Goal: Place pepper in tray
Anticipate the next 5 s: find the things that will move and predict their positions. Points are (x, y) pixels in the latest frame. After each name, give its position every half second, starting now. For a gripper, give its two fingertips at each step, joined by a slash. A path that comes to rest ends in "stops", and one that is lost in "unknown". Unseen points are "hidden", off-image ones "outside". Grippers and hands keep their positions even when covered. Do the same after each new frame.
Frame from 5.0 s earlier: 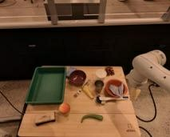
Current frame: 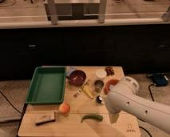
robot's right gripper: (113, 122)/(103, 100) (110, 121)/(100, 99) (108, 120)/(99, 99) (108, 119)/(98, 98) (108, 118)/(98, 98) (109, 117)/(98, 97) (109, 117)/(98, 97) (109, 118)/(98, 99) (109, 118)/(97, 99) (108, 117)/(97, 99) (108, 116)/(97, 98)

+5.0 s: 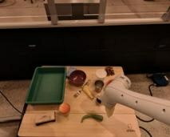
robot's right gripper: (108, 116)/(97, 98) (108, 115)/(97, 97) (108, 116)/(96, 99) (109, 116)/(97, 99) (108, 116)/(95, 99) (108, 116)/(95, 100) (107, 117)/(95, 100) (107, 117)/(95, 101) (105, 119)/(94, 102) (104, 120)/(93, 103) (103, 121)/(92, 104)

